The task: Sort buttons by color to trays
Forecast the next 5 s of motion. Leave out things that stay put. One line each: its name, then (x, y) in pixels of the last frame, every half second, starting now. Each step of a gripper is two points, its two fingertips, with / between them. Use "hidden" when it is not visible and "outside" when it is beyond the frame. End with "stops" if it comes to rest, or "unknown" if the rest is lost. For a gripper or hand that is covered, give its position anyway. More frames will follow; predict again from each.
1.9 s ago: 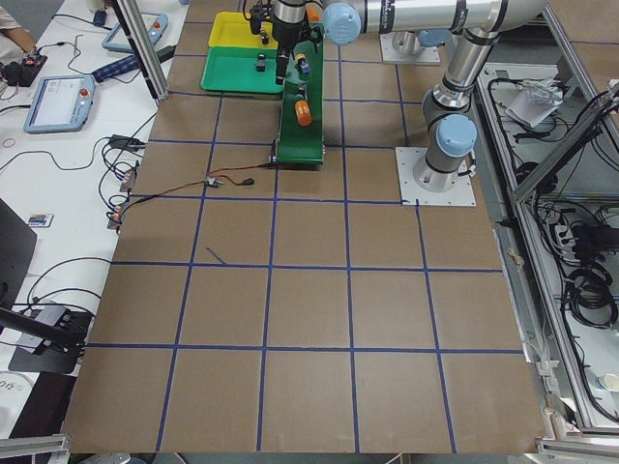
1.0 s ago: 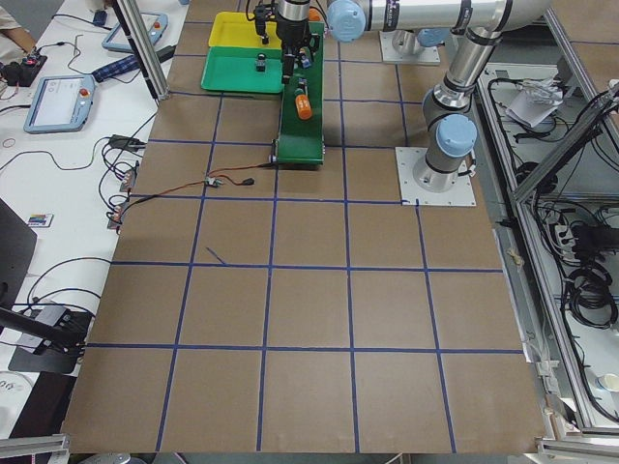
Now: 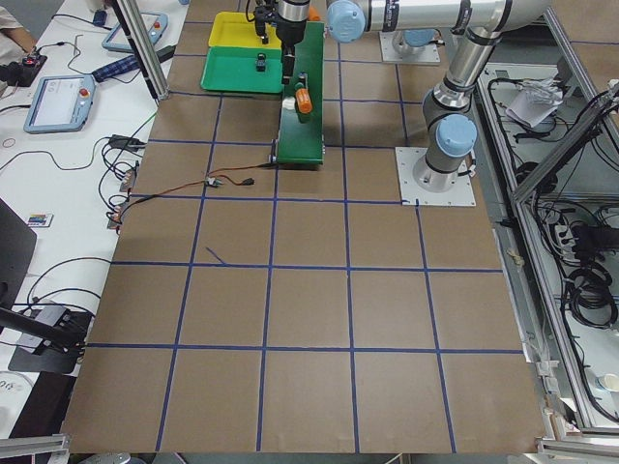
orange cylinder: (304, 101) (304, 98) (304, 95) (304, 92) (304, 89) (305, 86) (305, 83) (305, 80) (305, 77) stops
green push button: (302, 79) (302, 77) (302, 74) (303, 71) (303, 68) (303, 65) (303, 63) (303, 60) (303, 58) hidden hidden
robot's right gripper: (271, 26)/(278, 25) (257, 27)/(264, 26) (259, 25)/(266, 23) (258, 18)/(275, 13) (286, 2)/outside (300, 16)/(321, 12) (293, 39)/(314, 36) (293, 51)/(314, 48) (295, 58)/(315, 54) (298, 62)/(318, 57) (297, 59)/(304, 57)

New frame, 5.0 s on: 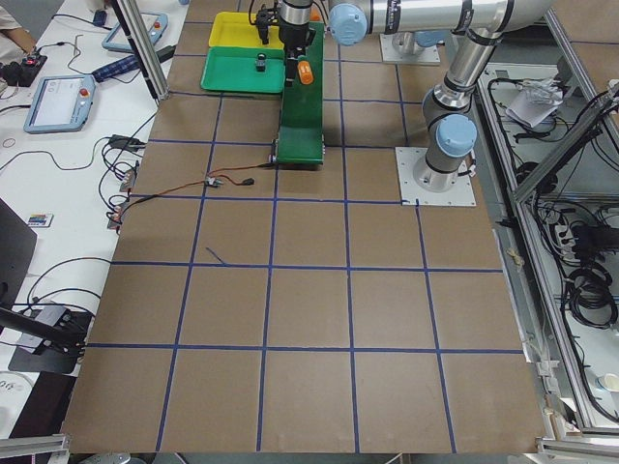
orange cylinder: (305, 72) (305, 70) (306, 67) (306, 64) (306, 62) (306, 59) (306, 57) (306, 55) (306, 53) stops
green push button: hidden hidden (257, 55) (251, 70) (247, 81) stops
robot's right gripper: (298, 59)/(305, 58) (272, 44)/(280, 44) (253, 52)/(260, 52) (251, 58)/(263, 58) (250, 30)/(271, 28) outside outside outside stops

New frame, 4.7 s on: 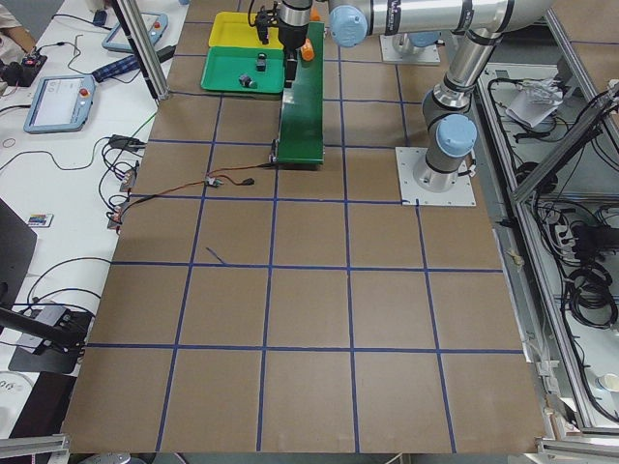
orange cylinder: (307, 49) (307, 47) (307, 45) (307, 43) (307, 40) (307, 38) (308, 35) (308, 33) (308, 31) stops

